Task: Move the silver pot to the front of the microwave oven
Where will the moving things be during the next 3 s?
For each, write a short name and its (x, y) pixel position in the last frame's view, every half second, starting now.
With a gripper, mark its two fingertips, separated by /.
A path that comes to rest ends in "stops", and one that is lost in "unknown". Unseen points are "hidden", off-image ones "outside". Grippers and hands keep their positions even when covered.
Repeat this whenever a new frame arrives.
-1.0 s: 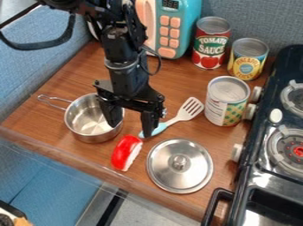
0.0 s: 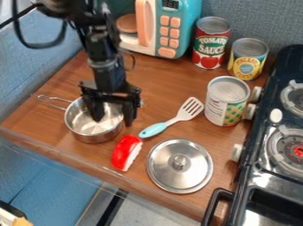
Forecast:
silver pot: (93, 117) (96, 120) (94, 123) (119, 101) (144, 80) (136, 78) (136, 75)
black robot gripper: (98, 121)/(128, 125) (112, 130)/(130, 136) (116, 133)/(124, 137) (137, 108)/(144, 112) (158, 83)/(164, 87) (152, 85)/(159, 90) (152, 84)/(159, 89)

